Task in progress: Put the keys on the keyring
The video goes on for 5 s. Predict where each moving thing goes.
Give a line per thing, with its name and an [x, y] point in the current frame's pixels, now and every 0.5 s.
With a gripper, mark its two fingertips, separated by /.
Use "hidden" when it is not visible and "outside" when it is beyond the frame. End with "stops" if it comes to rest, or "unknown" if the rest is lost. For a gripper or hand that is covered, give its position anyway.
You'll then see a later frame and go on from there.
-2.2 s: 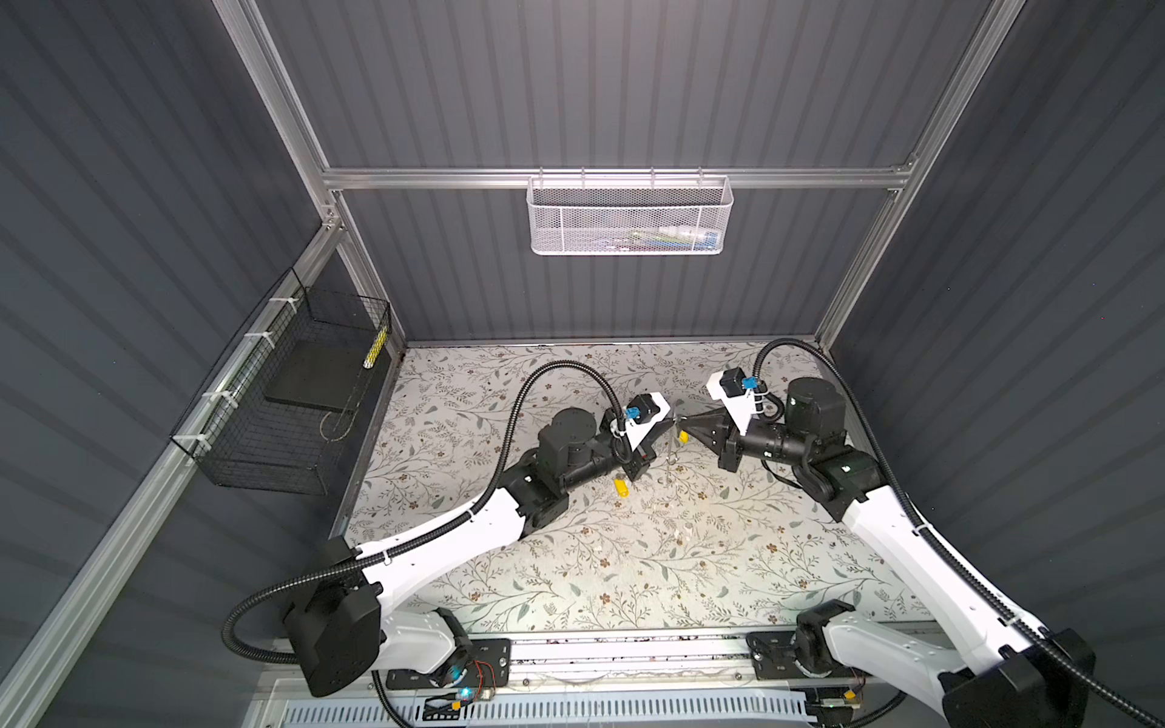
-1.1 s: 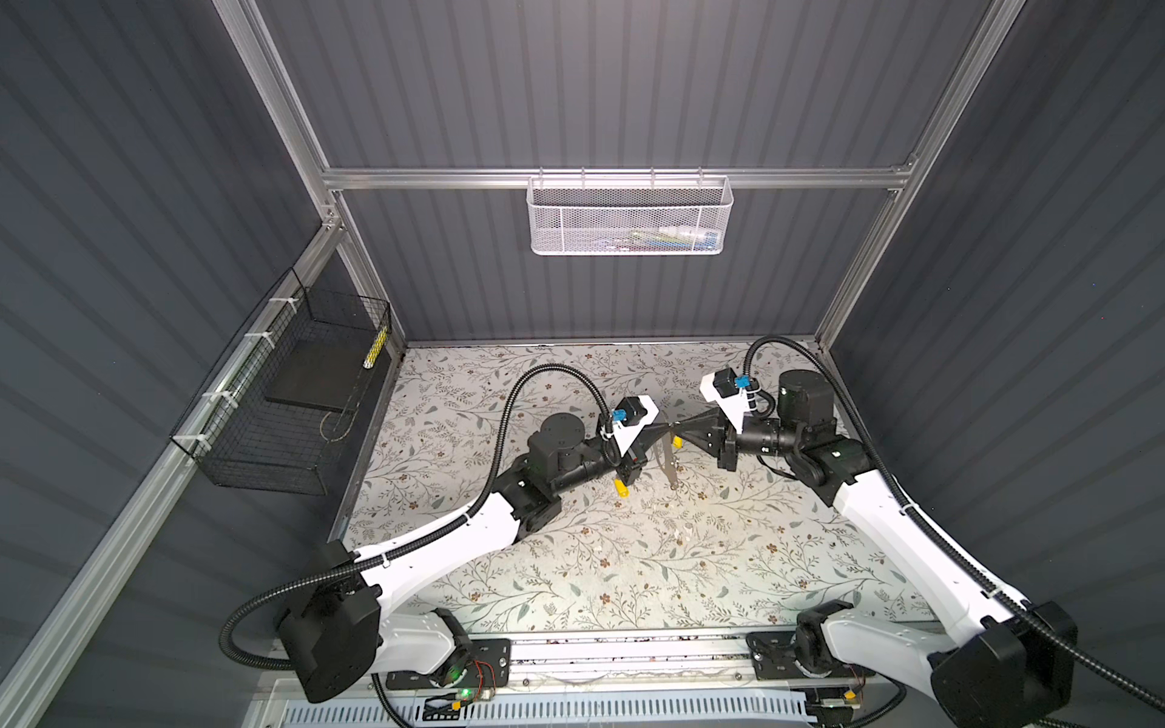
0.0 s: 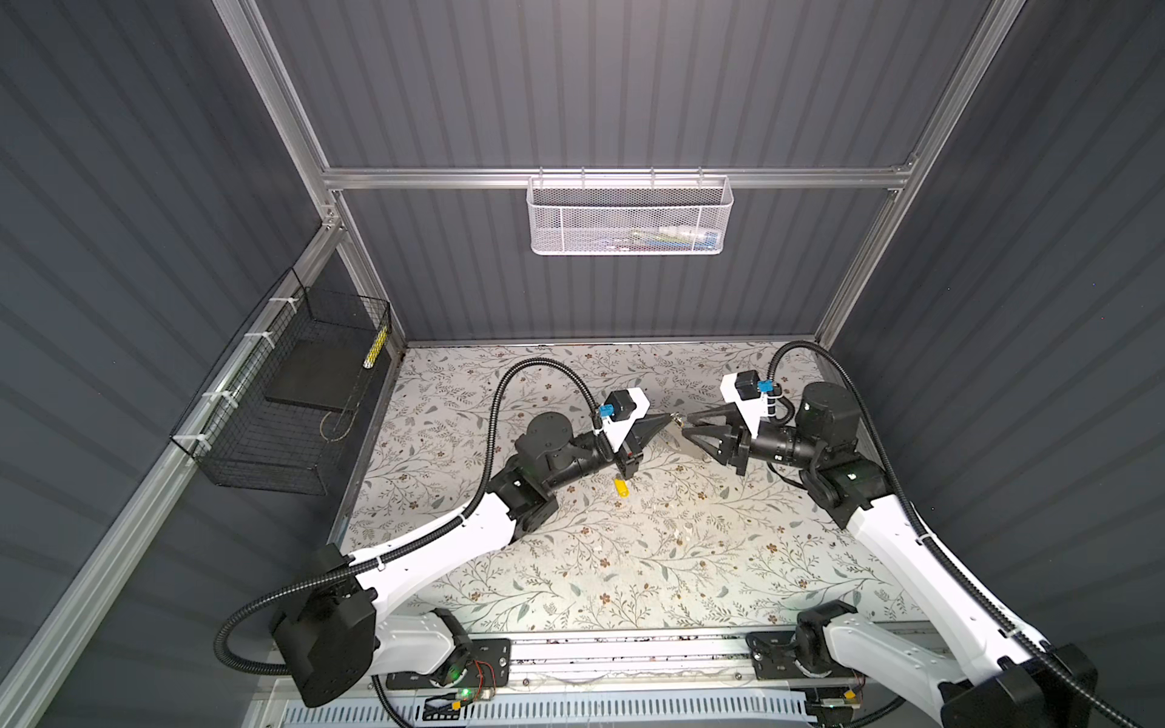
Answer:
large metal keyring plate: [664, 442] [673, 451] [667, 449] [661, 448] [659, 451] [655, 448] [670, 450] [681, 460] [677, 459] [674, 457] [676, 439]
key with yellow tag: [681, 422] [681, 430] [680, 437] [677, 439] [673, 439] [668, 440] [673, 437] [679, 442] [684, 446] [683, 443] [684, 431]

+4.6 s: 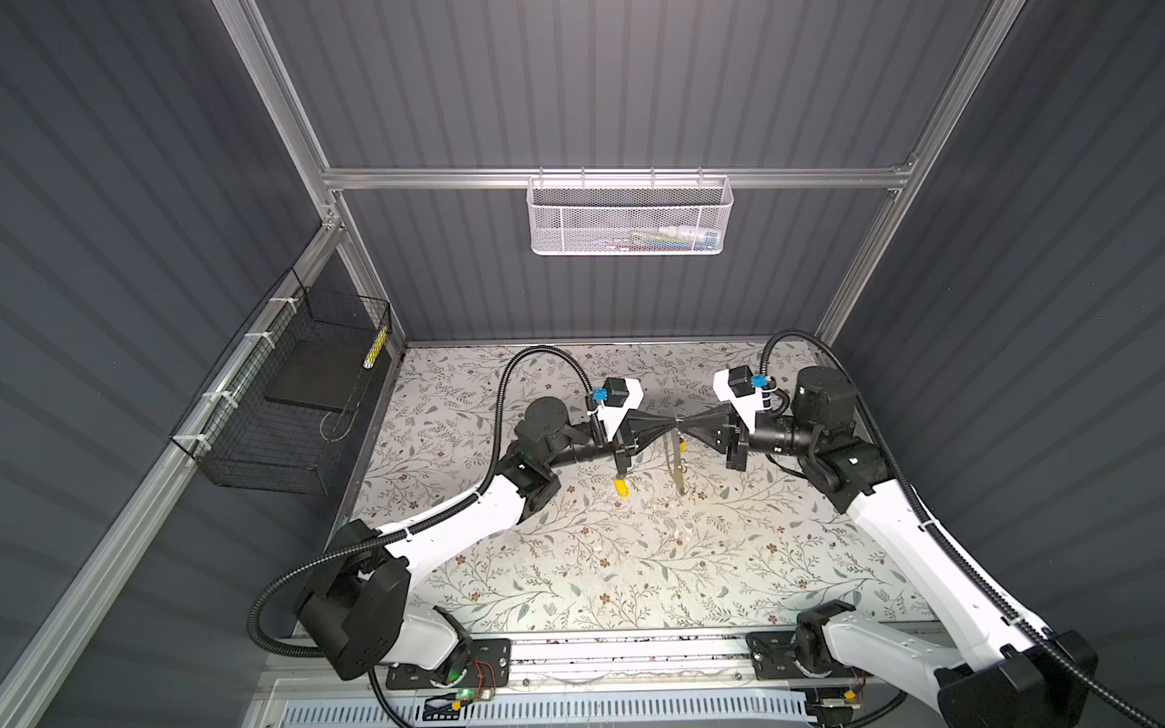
large metal keyring plate: [673, 457] [677, 435] [673, 414] [675, 407] [675, 406] [674, 406] [673, 404] stops
key with yellow tag: [683, 442] [684, 428] [684, 406] [684, 397] stops
robot's left gripper: [676, 423]/[676, 424] [660, 414]/[665, 424] [650, 440]/[656, 451] [656, 436]/[665, 452] [664, 440]/[673, 457] [669, 435]/[677, 452] stops
robot's right gripper: [677, 426]/[677, 426] [681, 408]/[681, 408] [681, 381]/[681, 381] stops

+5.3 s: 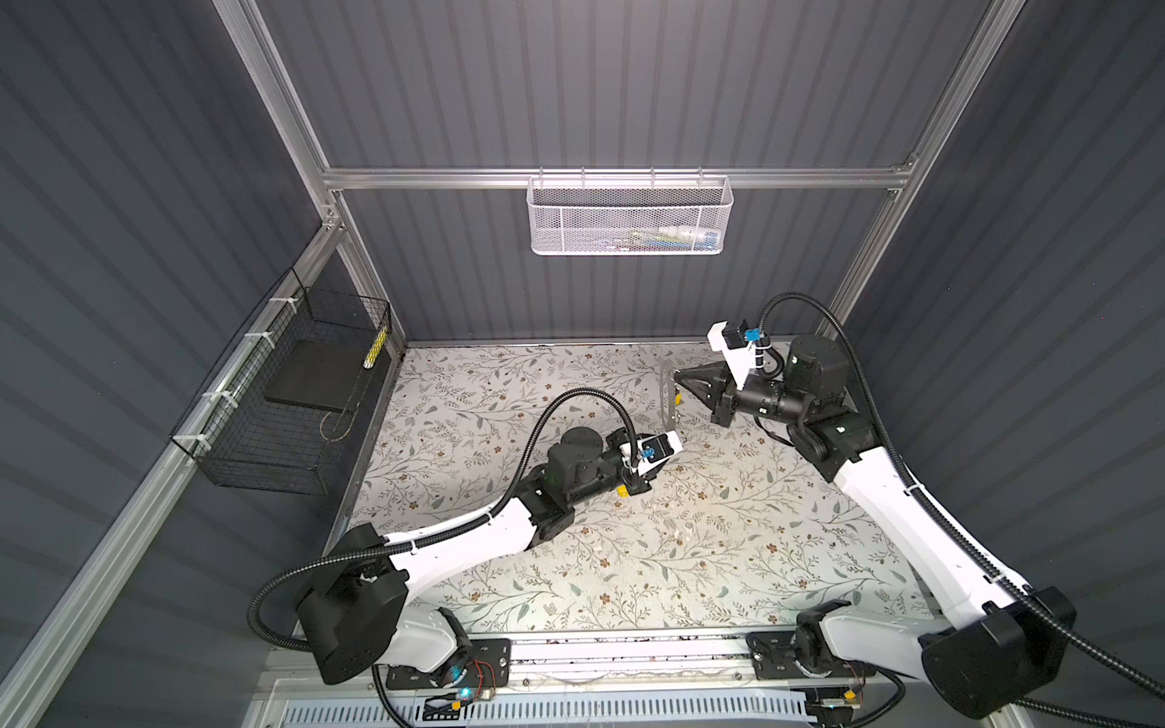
large metal keyring plate: [666, 397] [665, 397] [664, 397] [665, 400] [665, 411] [653, 402] [661, 411] [667, 416] [667, 417] [665, 419] [666, 428]
key with yellow tag: [679, 397] [678, 397] [677, 397] [675, 397] hidden [641, 379] hidden hidden hidden hidden hidden
robot's left gripper: [675, 437]/[679, 448] [676, 439]/[680, 448] [677, 438]/[679, 443] [677, 441]/[678, 441] [675, 413]/[675, 414] [666, 408]/[666, 408] [666, 403]/[666, 403] [665, 404]/[665, 404] [665, 404]/[665, 404] [648, 395]/[661, 407] [645, 410]/[656, 423]
robot's right gripper: [674, 376]/[674, 376] [672, 378]/[672, 377] [671, 379]/[671, 379] [671, 379]/[672, 379] [671, 379]/[679, 369] [681, 407]/[693, 392] [670, 425]/[680, 408] [666, 416]/[670, 411] [668, 410]/[669, 410] stops

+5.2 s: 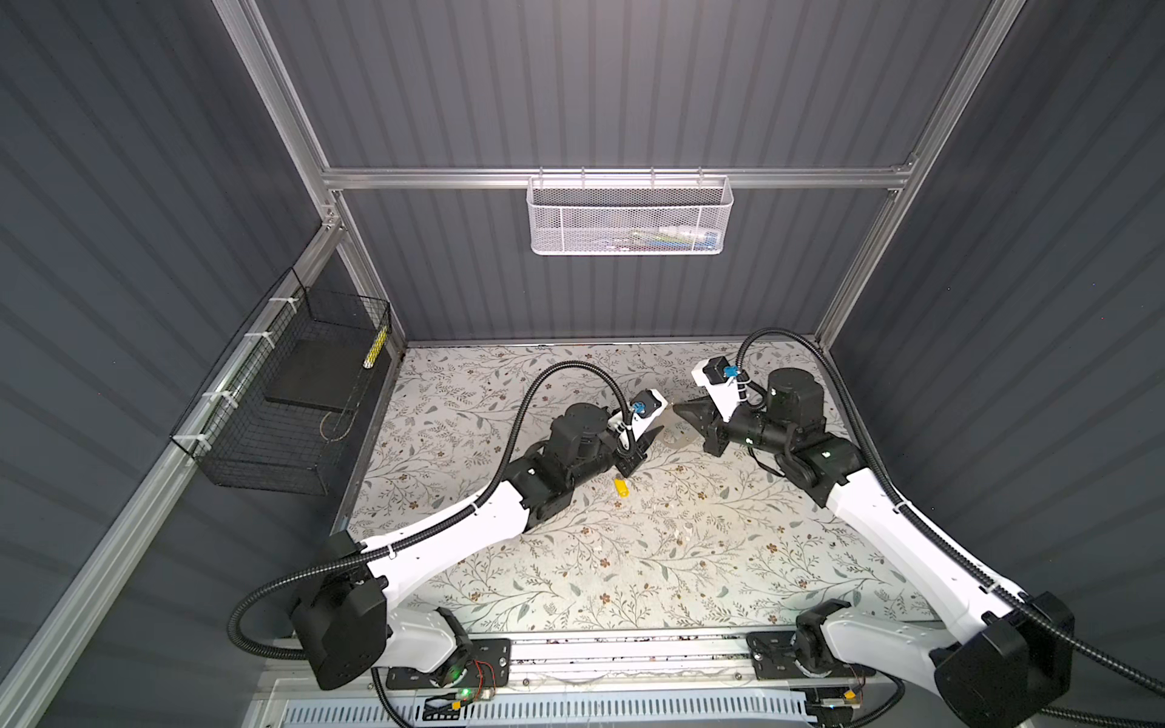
large metal keyring plate: [666, 431] [668, 433] [668, 434] [668, 435] [665, 435] [665, 439] [665, 446] [663, 453] [666, 458] [673, 464] [681, 470]
robot's left gripper: [651, 414]/[662, 428] [659, 408]/[670, 423] [656, 408]/[666, 422] [655, 411]/[660, 417] [655, 409]/[656, 411] [653, 415]/[653, 415] [649, 419]/[649, 419] [649, 423]/[649, 423] [650, 427]/[651, 427] [651, 433]/[652, 433] [652, 439]/[652, 440]
robot's right gripper: [673, 406]/[673, 406] [668, 408]/[668, 408] [665, 415]/[666, 415] [666, 415]/[666, 415] [666, 414]/[666, 414] [663, 416]/[663, 416] [658, 421]/[658, 421] stops

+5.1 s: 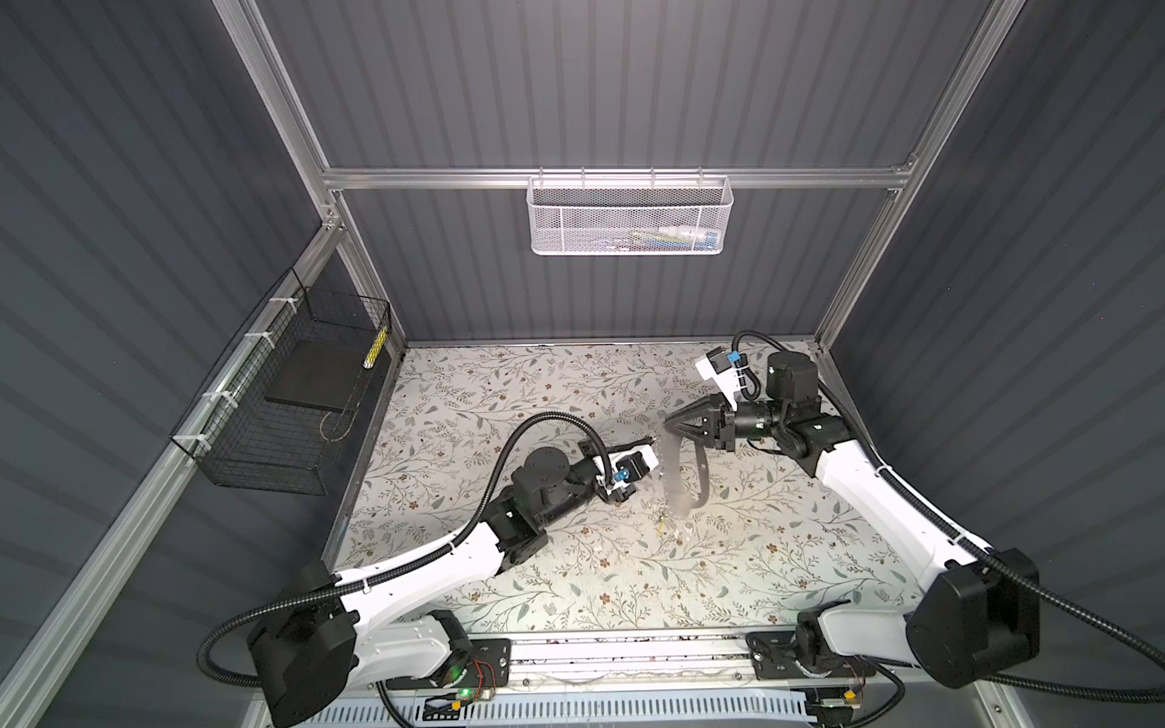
large metal keyring plate: [683, 471] [675, 474] [652, 448] [631, 432] [623, 437] [617, 447] [604, 445] stops
key with yellow tag: hidden [712, 519] hidden hidden hidden hidden hidden [617, 486] [613, 496] [616, 490] [619, 487]
robot's left gripper: [653, 441]/[653, 441] [659, 445]/[659, 445] [651, 436]/[651, 436] [634, 426]/[634, 426] [624, 428]/[624, 428] [616, 425]/[617, 425] [606, 427]/[606, 427] [595, 426]/[595, 427] stops
robot's right gripper: [666, 426]/[666, 421] [667, 420]/[670, 414] [677, 426]/[684, 420] [650, 458]/[658, 454] [631, 464]/[639, 461] [629, 462]/[635, 460] [623, 464]/[629, 460] [616, 470]/[624, 465] [614, 473]/[622, 467] stops

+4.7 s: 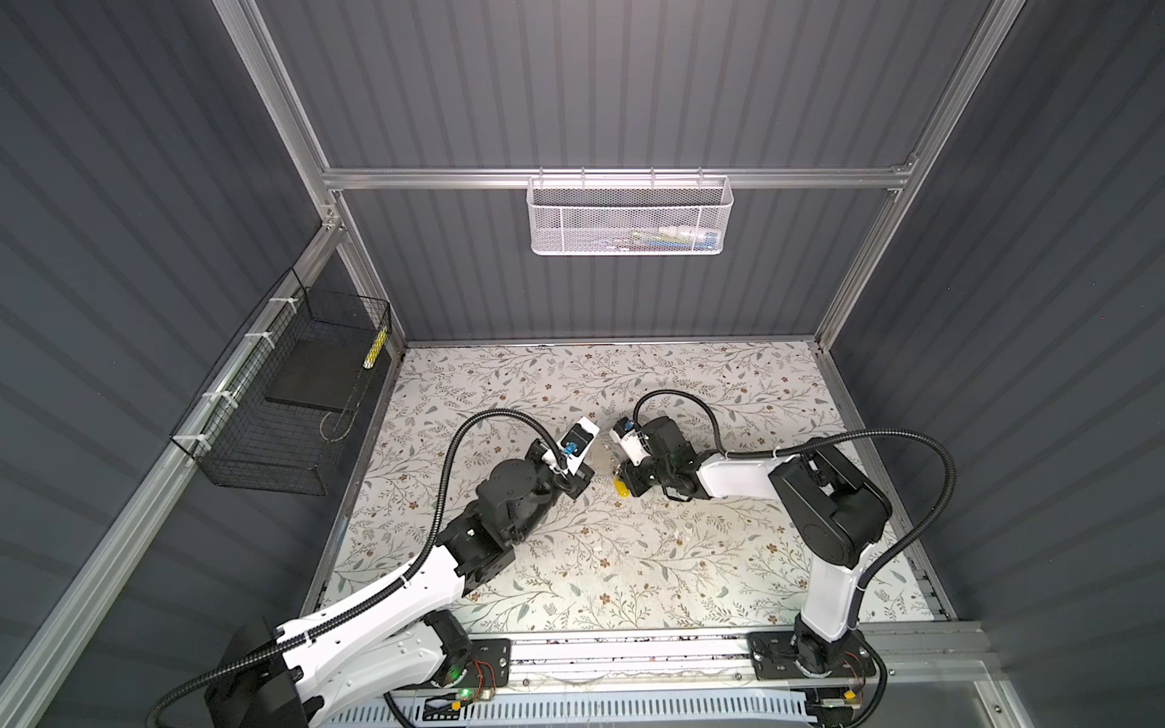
key with yellow tag: [619, 486] [619, 488] [617, 490] [619, 493] [625, 490] [620, 494] [615, 504] [609, 503] [605, 509] [615, 488] [619, 486]
robot's right gripper: [613, 470]/[617, 467] [614, 471]/[614, 471] [615, 466]/[615, 466] [630, 432]/[630, 432] [641, 419]/[641, 419] [633, 446]/[635, 445] [620, 473]/[626, 469] [613, 473]/[620, 468] stops

